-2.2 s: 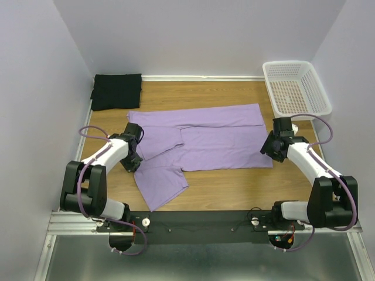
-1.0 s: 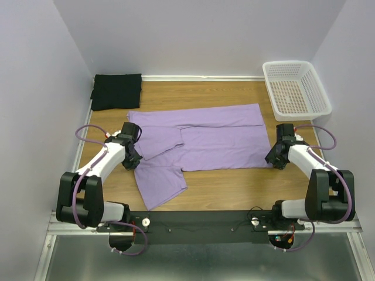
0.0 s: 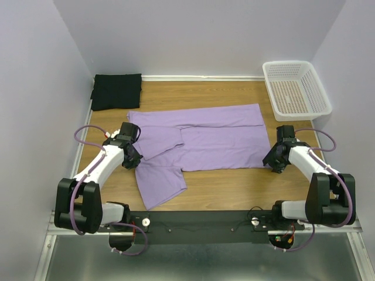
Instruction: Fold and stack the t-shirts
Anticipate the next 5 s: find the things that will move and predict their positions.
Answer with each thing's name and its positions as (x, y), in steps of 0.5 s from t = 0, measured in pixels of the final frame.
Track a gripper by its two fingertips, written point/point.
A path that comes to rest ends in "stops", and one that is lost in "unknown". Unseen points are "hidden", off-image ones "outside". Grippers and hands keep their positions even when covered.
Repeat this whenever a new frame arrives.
purple t-shirt: (193, 145) (193, 145) (193, 144) (192, 141) (191, 136) stops
robot's left gripper: (136, 165)/(136, 165) (136, 164)/(136, 164) (135, 163)/(135, 163) (131, 159)/(131, 159) (129, 145)/(129, 145) (129, 143)/(129, 143) (128, 140)/(128, 140) (129, 140)/(129, 140) (119, 137)/(132, 128) (128, 156)/(144, 148) (137, 169)/(148, 163)
robot's right gripper: (266, 165)/(272, 170) (267, 165)/(273, 170) (270, 166)/(270, 166) (272, 154)/(272, 154) (272, 140)/(272, 140) (269, 134)/(269, 134) (268, 129)/(268, 129) (267, 130)/(267, 130) (259, 123)/(269, 127) (207, 141)/(218, 141) (179, 158)/(188, 158)

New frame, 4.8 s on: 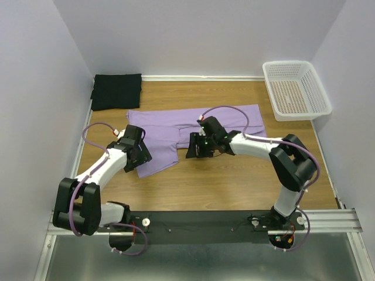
robot's left gripper: (134, 167)/(148, 160) (140, 171)/(149, 167) (143, 170)/(147, 168) (145, 165)/(145, 165) (144, 129)/(144, 129) (143, 117)/(143, 117) (145, 109)/(145, 109) (148, 108)/(148, 108) (141, 110)/(154, 107) (116, 137)/(129, 128) (116, 155)/(127, 145)
robot's right gripper: (186, 157)/(196, 156) (174, 158)/(182, 158) (172, 161)/(174, 161) (172, 159)/(172, 159) (174, 129)/(174, 129) (174, 124)/(174, 124) (175, 123)/(175, 123) (177, 122)/(177, 122) (178, 124)/(184, 124) (208, 121)/(219, 122) (246, 135)/(254, 139)

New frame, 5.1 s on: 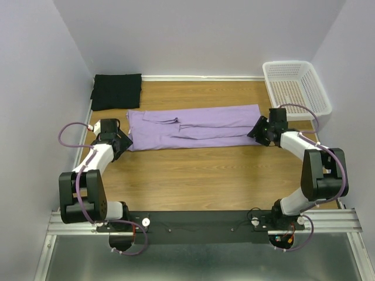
purple t-shirt: (195, 128) (195, 128) (194, 129) (191, 135) (188, 138) (189, 139) stops
robot's left gripper: (117, 154)/(128, 144) (121, 154)/(130, 146) (125, 149)/(126, 148) (114, 159)/(114, 159) (105, 154)/(112, 145) (121, 146)/(131, 139) (126, 146)/(137, 141) (121, 145)/(135, 138) stops
robot's right gripper: (249, 135)/(256, 140) (253, 136)/(259, 140) (258, 140)/(261, 142) (261, 144)/(262, 145) (257, 142)/(259, 144) (255, 149)/(257, 150) (252, 152)/(258, 155) (195, 147)/(210, 139) (185, 151)/(197, 140) (193, 139)/(205, 128) (220, 128)/(234, 121)

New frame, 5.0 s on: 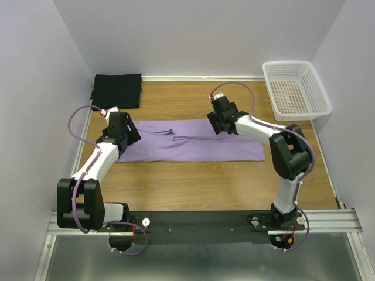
robot's left gripper: (122, 143)/(136, 136) (128, 146)/(135, 142) (120, 152)/(126, 147) (123, 139)/(133, 132) (133, 128)/(141, 124) (135, 129)/(142, 126) (137, 128)/(140, 127) (130, 127)/(137, 123) (127, 127)/(135, 124) (129, 129)/(137, 125) (130, 129)/(138, 126)
robot's right gripper: (220, 128)/(234, 121) (239, 146)/(246, 147) (247, 155)/(254, 158) (217, 139)/(225, 140) (184, 128)/(189, 126) (172, 132)/(176, 129) (170, 134)/(174, 131) (169, 135)/(172, 132) (163, 121)/(165, 120) (166, 131)/(166, 130) (168, 138)/(168, 138)

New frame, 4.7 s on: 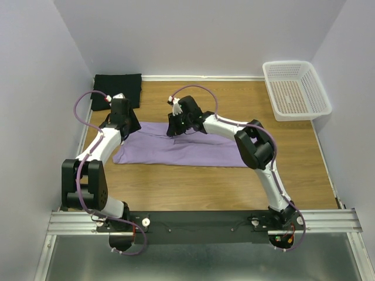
purple t-shirt: (190, 144) (190, 144) (192, 146) (193, 146) (193, 146) (197, 146) (199, 150) (201, 154) (202, 153) (203, 147) (201, 139)
robot's left gripper: (130, 129)/(138, 126) (130, 130)/(138, 126) (131, 130)/(139, 127) (146, 134)/(155, 131) (152, 146)/(161, 143) (161, 128)/(169, 125) (171, 112)/(182, 110) (176, 114)/(187, 112) (176, 129)/(186, 127) (185, 117)/(194, 117) (183, 105)/(193, 104)
robot's right gripper: (167, 135)/(167, 135) (168, 139)/(168, 139) (170, 140)/(171, 140) (184, 131)/(188, 129) (218, 162)/(223, 160) (210, 179)/(215, 177) (196, 188)/(203, 184) (216, 178)/(226, 174) (218, 187)/(228, 183) (208, 188)/(218, 184) (194, 177)/(204, 174)

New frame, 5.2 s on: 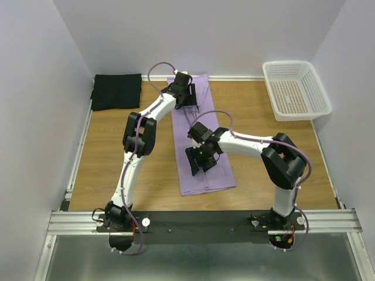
robot's left gripper: (182, 104)/(194, 103) (188, 99)/(199, 97) (189, 115)/(198, 114) (178, 132)/(190, 131) (168, 175)/(181, 174) (169, 182)/(182, 183) (171, 186)/(184, 187) (173, 191)/(184, 192) (181, 192)/(182, 192) (179, 194)/(179, 194) (176, 189)/(176, 189)
robot's right gripper: (193, 174)/(203, 170) (205, 167)/(217, 164) (214, 166)/(226, 164) (226, 172)/(236, 172) (230, 179)/(238, 180) (232, 185)/(237, 185) (234, 186)/(234, 186) (234, 186)/(234, 186) (233, 186)/(233, 186) (233, 187)/(233, 187) (234, 181)/(234, 181)

